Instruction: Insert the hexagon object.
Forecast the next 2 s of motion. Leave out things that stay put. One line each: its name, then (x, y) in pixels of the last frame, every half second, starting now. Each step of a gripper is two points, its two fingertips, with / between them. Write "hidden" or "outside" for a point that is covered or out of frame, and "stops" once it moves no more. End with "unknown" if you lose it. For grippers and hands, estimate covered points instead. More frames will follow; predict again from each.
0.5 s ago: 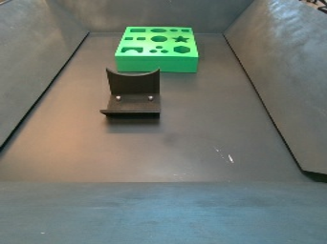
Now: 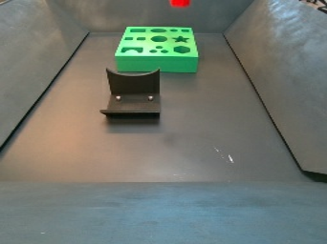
red hexagonal peg: (180, 2) (180, 11) (179, 22) (181, 29) (182, 33)
robot gripper: outside (171, 5)/(191, 9) (170, 19)/(190, 23) (172, 25)/(192, 29) (172, 30)/(192, 33)

